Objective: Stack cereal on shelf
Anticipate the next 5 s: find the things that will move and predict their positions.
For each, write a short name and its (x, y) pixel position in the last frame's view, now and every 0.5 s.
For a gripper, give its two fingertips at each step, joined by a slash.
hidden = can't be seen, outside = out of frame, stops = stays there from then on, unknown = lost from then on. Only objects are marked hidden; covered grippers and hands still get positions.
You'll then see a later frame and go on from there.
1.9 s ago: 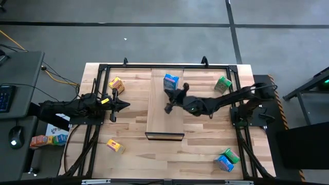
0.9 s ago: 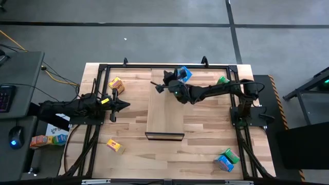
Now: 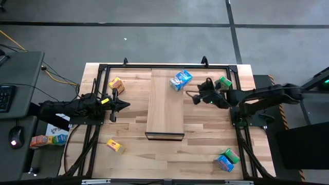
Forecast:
blue cereal box: (181, 80) (181, 80) (179, 79) (176, 80) (171, 84) (169, 86) (170, 86) (170, 85) (170, 85) (171, 83) (171, 81)
robot's right gripper: (197, 85)/(197, 85) (191, 83)/(191, 83) (185, 78)/(185, 78) (183, 76)/(183, 76) (177, 77)/(177, 77) (174, 75)/(174, 75) (188, 85)/(188, 85) (173, 100)/(173, 100) (169, 93)/(169, 93) (174, 88)/(174, 88) (175, 81)/(175, 81)

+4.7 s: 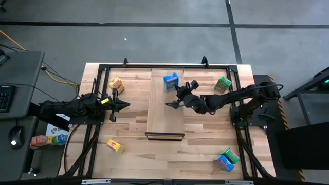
blue cereal box: (171, 82) (171, 81) (170, 81) (171, 78) (172, 73) (174, 70) stops
robot's right gripper: (175, 86)/(175, 86) (176, 77)/(176, 77) (176, 93)/(176, 93) (167, 88)/(167, 88) (170, 80)/(170, 80) (172, 77)/(172, 77) (171, 80)/(171, 80) (187, 87)/(187, 87) (196, 101)/(196, 101) (198, 115)/(199, 111) (216, 141)/(221, 135)

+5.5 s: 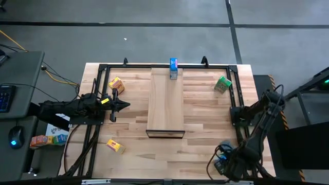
blue cereal box: (224, 163) (224, 163) (224, 163) (223, 163) (223, 163) (223, 164) (222, 164) (223, 163) (223, 163) (222, 162) (207, 164)
robot's right gripper: (225, 165)/(231, 161) (224, 165)/(231, 161) (221, 164)/(228, 160) (222, 165)/(228, 160) (221, 165)/(227, 160) (220, 167)/(228, 159) (217, 169)/(224, 160) (221, 166)/(229, 158) (221, 165)/(229, 158) (222, 163)/(226, 160) (215, 164)/(215, 163)

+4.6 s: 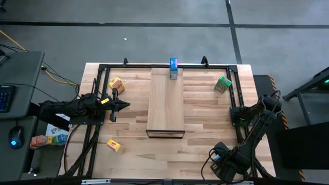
blue cereal box: (222, 162) (204, 165) (176, 102) (171, 92) (166, 82) (166, 80) (169, 81) stops
robot's right gripper: (223, 162)/(225, 160) (208, 162)/(209, 161) (185, 105)/(186, 103) (171, 80)/(172, 79) (168, 82)/(169, 81) (167, 79)/(170, 76) (162, 76)/(167, 71) (185, 79)/(189, 74) (204, 86)/(205, 86) (194, 103)/(194, 103) (184, 94)/(184, 94)

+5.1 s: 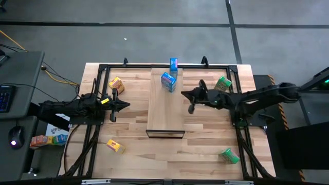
blue cereal box: (169, 82) (169, 82) (169, 82) (164, 81) (160, 80) (156, 80) (156, 79) (156, 79) (158, 78) stops
robot's right gripper: (181, 93)/(181, 93) (170, 90)/(170, 90) (168, 99)/(168, 99) (176, 87)/(176, 87) (166, 85)/(166, 85) (165, 86)/(165, 86) (163, 94)/(163, 94) (146, 82)/(146, 82) (147, 76)/(147, 76) (146, 73)/(146, 73) (139, 76)/(139, 76)

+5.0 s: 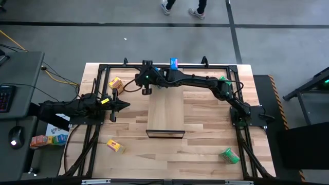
robot's right gripper: (139, 76)/(139, 76) (135, 83)/(135, 83) (133, 78)/(133, 78) (133, 72)/(133, 72) (139, 72)/(139, 72) (167, 92)/(167, 92) (170, 83)/(170, 83) (166, 83)/(166, 83) (162, 88)/(162, 88) (157, 90)/(157, 90) (154, 83)/(154, 83)

